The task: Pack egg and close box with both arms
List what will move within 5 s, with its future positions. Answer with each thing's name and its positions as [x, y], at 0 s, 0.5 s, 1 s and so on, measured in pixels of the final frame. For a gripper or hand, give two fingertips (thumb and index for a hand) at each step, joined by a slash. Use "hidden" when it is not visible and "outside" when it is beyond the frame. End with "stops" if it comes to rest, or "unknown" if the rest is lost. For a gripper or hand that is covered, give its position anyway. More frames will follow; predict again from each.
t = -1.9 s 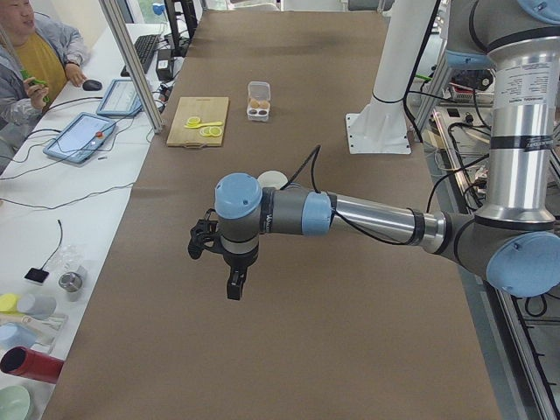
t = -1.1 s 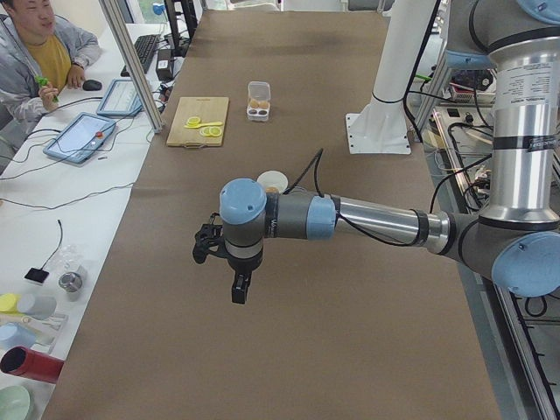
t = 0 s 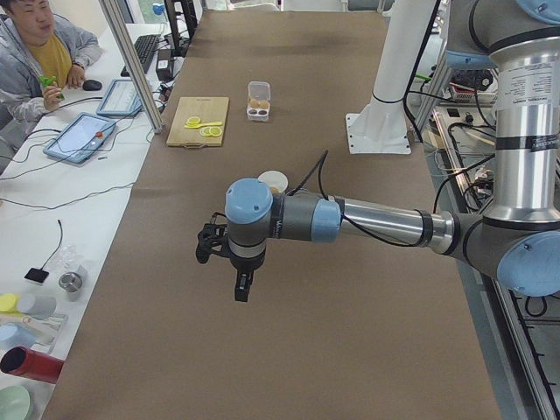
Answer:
hand on the left: [59, 89]/[55, 83] [58, 89]/[54, 83] [58, 91]/[55, 85] [59, 94]/[57, 88] [60, 94]/[59, 89] [61, 94]/[61, 90] stops
robot's left gripper: [243, 296]/[250, 267] [245, 298]/[252, 266] [249, 300]/[254, 267] [254, 305]/[259, 272] [253, 292]/[258, 262] [246, 228]/[249, 204] [258, 192]/[261, 173] [268, 188]/[270, 174] [269, 191]/[271, 180] stops

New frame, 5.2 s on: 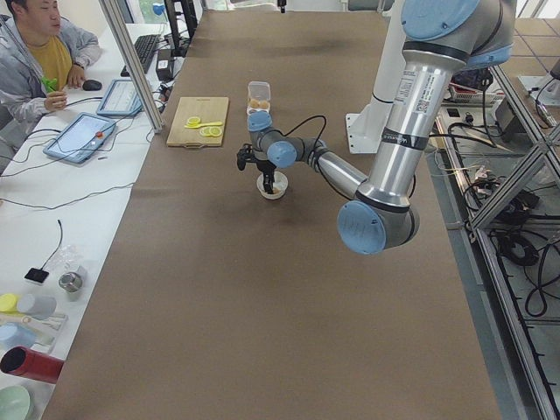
brown egg: [274, 191] [274, 190] [274, 190] [271, 176] [268, 159] [265, 142] [260, 131] [256, 120] [252, 110] [248, 100] [245, 93]
robot's left gripper: [271, 194]/[272, 183] [270, 195]/[272, 184] [270, 195]/[271, 185] [271, 193]/[271, 185] [270, 177]/[271, 169] [260, 144]/[262, 136] [249, 122]/[252, 114] [248, 118]/[251, 111] [248, 115]/[251, 108] [243, 104]/[248, 97] [245, 97]/[251, 91]

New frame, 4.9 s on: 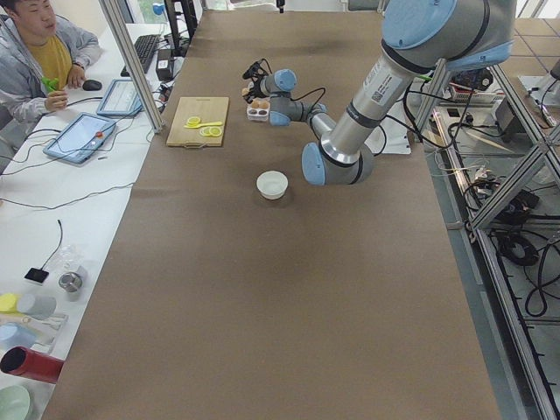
brown egg: [245, 93] [247, 95] [252, 99] [257, 103] [255, 106] [253, 110] hidden hidden hidden hidden [253, 111]
hand on the left: [64, 94]/[66, 93] [64, 94]/[66, 93] [64, 90]/[67, 91] [64, 87]/[68, 88] [60, 82]/[65, 86] [55, 78]/[62, 83] [57, 77]/[64, 82] [61, 76]/[68, 82] [63, 76]/[70, 82] stops
robot's left gripper: [245, 97]/[251, 91] [246, 99]/[252, 95] [253, 105]/[258, 101] [256, 107]/[262, 103] [258, 107]/[264, 103] [256, 109]/[268, 100] [248, 104]/[257, 96] [232, 131]/[234, 128] [204, 174]/[211, 160] [196, 224]/[202, 201] [197, 251]/[202, 224]
robot's right gripper: [283, 16]/[280, 11] [283, 17]/[280, 11] [283, 17]/[280, 11] [283, 16]/[280, 11] [283, 16]/[280, 11] [283, 16]/[280, 11] [276, 17]/[274, 12] [262, 28]/[261, 22] [254, 50]/[255, 42] [258, 71]/[259, 62] [258, 83]/[258, 80]

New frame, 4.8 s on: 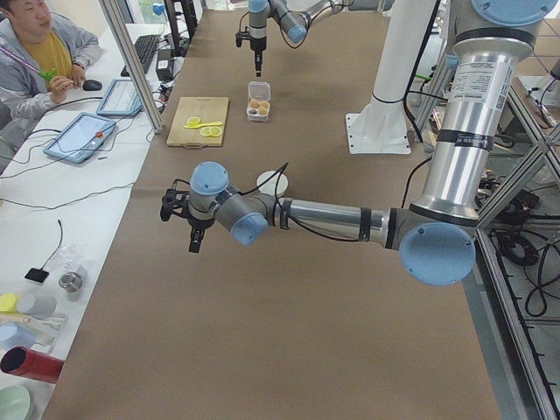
hand on the right: [70, 84]/[75, 87] [70, 84]/[75, 87] [70, 84]/[75, 87] [70, 84]/[75, 87] [70, 84]/[75, 87] [60, 63]/[61, 61] [43, 28]/[38, 20] [51, 36]/[47, 30] [75, 41]/[78, 36] [84, 43]/[90, 40] [75, 56]/[79, 55]
robot's left gripper: [194, 246]/[201, 221] [201, 253]/[206, 225] [203, 252]/[208, 224] [208, 252]/[212, 224] [223, 259]/[225, 231] [235, 272]/[237, 243] [243, 290]/[246, 261] [249, 305]/[252, 274] [254, 321]/[259, 288] [255, 310]/[261, 277] [255, 310]/[261, 277]
robot's right gripper: [260, 78]/[260, 72] [256, 85]/[256, 85] [255, 91]/[255, 91] [252, 79]/[252, 79] [250, 45]/[250, 45] [263, 26]/[263, 26] [269, 17]/[268, 13] [271, 16]/[269, 8] stops

